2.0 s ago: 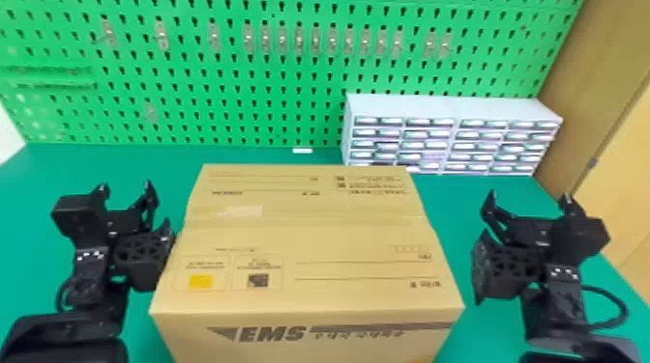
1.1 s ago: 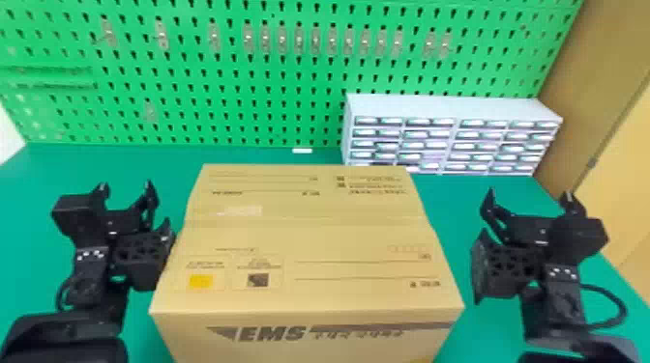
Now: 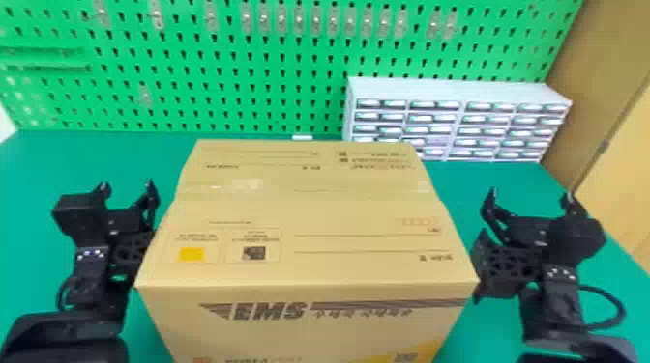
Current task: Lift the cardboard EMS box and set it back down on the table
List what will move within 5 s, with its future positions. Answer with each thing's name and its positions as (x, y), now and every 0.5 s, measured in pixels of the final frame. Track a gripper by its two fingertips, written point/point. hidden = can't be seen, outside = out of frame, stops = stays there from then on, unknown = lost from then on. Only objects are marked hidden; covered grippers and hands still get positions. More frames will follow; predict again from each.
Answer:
cardboard EMS box: (307, 259) (307, 250) (308, 245) (311, 245) (315, 245) (316, 244) (317, 243) (317, 232) (315, 216) (315, 193) (314, 186)
left gripper: (106, 185)/(150, 183) (106, 184)/(150, 182) (108, 183)/(152, 181) (115, 181)/(158, 180) (121, 180)/(164, 180) (128, 178)/(171, 179) (135, 176)/(179, 177) (137, 153)/(182, 154) (136, 117)/(182, 116) (127, 90)/(174, 90) (125, 83)/(172, 85)
right gripper: (493, 189)/(569, 192) (491, 188)/(567, 191) (488, 186)/(563, 189) (481, 181)/(555, 184) (475, 177)/(547, 178) (469, 175)/(541, 176) (463, 174)/(536, 174) (463, 156)/(537, 154) (466, 126)/(542, 123) (470, 99)/(550, 95) (471, 93)/(551, 89)

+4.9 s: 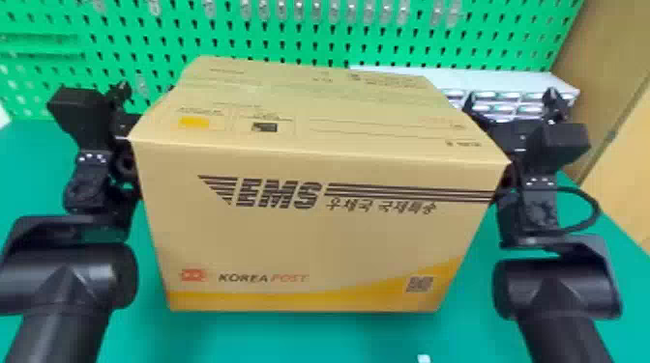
cardboard EMS box: (314, 186) (313, 188) (312, 197) (315, 204) (314, 207) (311, 220) (308, 233) (305, 239) stops
left gripper: (125, 83)/(172, 85) (126, 87)/(173, 88) (127, 100)/(173, 100) (124, 112)/(168, 113) (126, 115)/(169, 116) (124, 130)/(168, 131) (123, 145)/(167, 147) (110, 152)/(153, 153) (87, 158)/(132, 157) (84, 167)/(129, 165) (87, 176)/(131, 173)
right gripper: (471, 93)/(551, 89) (470, 93)/(551, 89) (468, 92)/(549, 87) (469, 91)/(550, 86) (466, 97)/(547, 92) (459, 119)/(536, 115) (451, 141)/(525, 138) (468, 156)/(541, 156) (494, 166)/(573, 168) (506, 176)/(586, 182) (515, 187)/(594, 196)

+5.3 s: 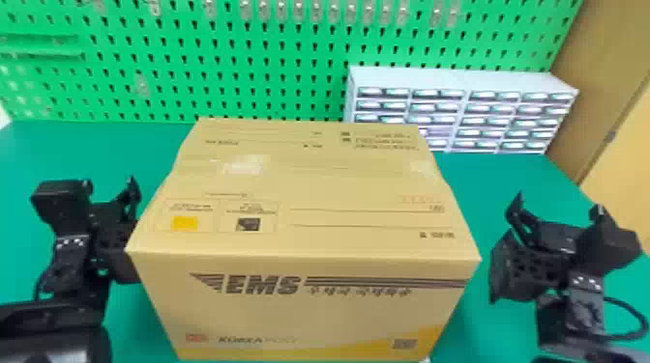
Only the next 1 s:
right gripper: (520, 194)/(598, 205) (513, 196)/(590, 208) (518, 192)/(578, 202)

